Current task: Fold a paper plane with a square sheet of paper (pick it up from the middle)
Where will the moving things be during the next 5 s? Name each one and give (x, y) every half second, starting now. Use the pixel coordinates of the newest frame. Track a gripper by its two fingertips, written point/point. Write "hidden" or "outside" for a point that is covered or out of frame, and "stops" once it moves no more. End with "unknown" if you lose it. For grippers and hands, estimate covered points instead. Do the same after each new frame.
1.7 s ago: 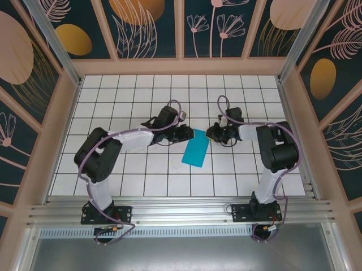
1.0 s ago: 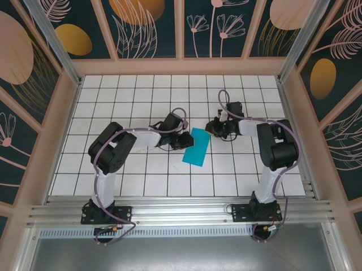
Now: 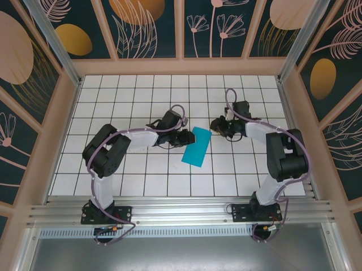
folded turquoise paper: (197, 147) (194, 146) (192, 145) stops
robot's left gripper: (191, 142)/(195, 141) (183, 140)/(189, 138) (182, 140)/(188, 138) (174, 143)/(180, 140) (177, 142)/(183, 139) (178, 145)/(184, 141) (181, 141)/(187, 137) (179, 138)/(186, 135) stops
robot's right gripper: (210, 128)/(213, 130) (207, 138)/(211, 141) (201, 138)/(204, 140) (194, 134)/(197, 135) (199, 134)/(205, 137) (196, 141)/(200, 143) (197, 146)/(201, 148) stops

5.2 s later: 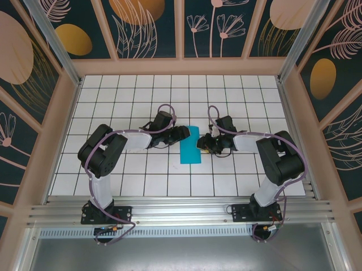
robot's left gripper: (180, 138)/(189, 134) (183, 139)/(189, 135) (183, 145)/(189, 141) (186, 147)/(189, 144) (186, 146)/(188, 144) (186, 146)/(188, 144) (186, 146)/(189, 144) (183, 146)/(188, 142) (173, 139)/(180, 133) (173, 142)/(179, 138) (168, 139)/(174, 135)
robot's right gripper: (197, 146)/(201, 148) (197, 146)/(201, 148) (197, 146)/(201, 148) (199, 143)/(204, 145) (196, 151)/(205, 152) (183, 167)/(193, 160) (185, 158)/(189, 155) (187, 155)/(187, 154) (191, 151)/(191, 151) (192, 153)/(192, 153) (186, 155)/(186, 155)

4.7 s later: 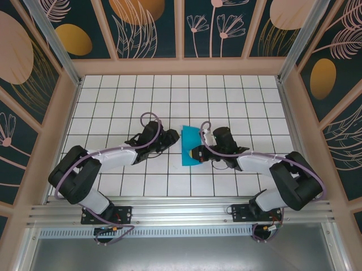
robot's left gripper: (171, 141)/(177, 136) (165, 143)/(171, 139) (171, 150)/(174, 149) (176, 155)/(177, 155) (180, 159)/(180, 158) stops
robot's right gripper: (190, 153)/(190, 153) (183, 157)/(183, 157) (184, 157)/(184, 157) (189, 160)/(189, 160) (190, 158)/(190, 158) (194, 156)/(194, 156) (195, 155)/(195, 155) stops

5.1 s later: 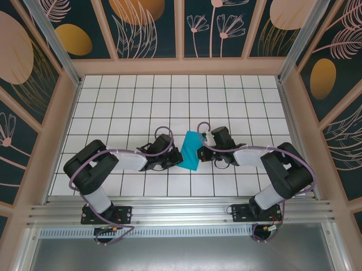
robot's left gripper: (181, 160)/(182, 159) (181, 160)/(182, 159) (180, 159)/(182, 158) (188, 141)/(191, 140) (189, 145)/(192, 143) (189, 148)/(192, 147) stops
robot's right gripper: (198, 154)/(198, 154) (197, 154)/(197, 154) (197, 153)/(197, 153) (197, 153)/(197, 153) (197, 153)/(197, 153) (197, 153)/(197, 153) (197, 153)/(200, 152) (191, 154)/(192, 154) (192, 159)/(192, 159) (194, 161)/(194, 161) (195, 162)/(195, 162)

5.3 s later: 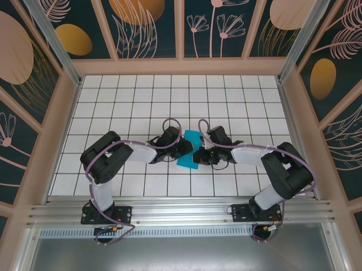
robot's right gripper: (193, 160)/(194, 161) (193, 164)/(194, 164) (194, 165)/(195, 166) (196, 168)/(196, 168) (197, 167)/(197, 167) (194, 170)/(194, 170) stops

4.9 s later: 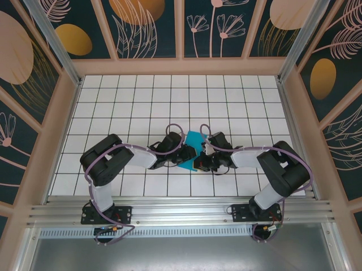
robot's left gripper: (192, 155)/(195, 153) (191, 153)/(194, 152) (187, 148)/(190, 147) (178, 141)/(182, 139) (181, 134)/(185, 132) (188, 139)/(192, 138) (189, 144)/(193, 142) (190, 146)/(194, 145) stops
robot's right gripper: (194, 167)/(194, 167) (194, 167)/(194, 167) (194, 167)/(194, 167) (194, 167)/(194, 167) (194, 167)/(194, 167) (194, 167)/(194, 167) (195, 166)/(195, 166) (195, 166)/(195, 166) (193, 159)/(193, 159) (193, 160)/(193, 161) (197, 166)/(197, 166)

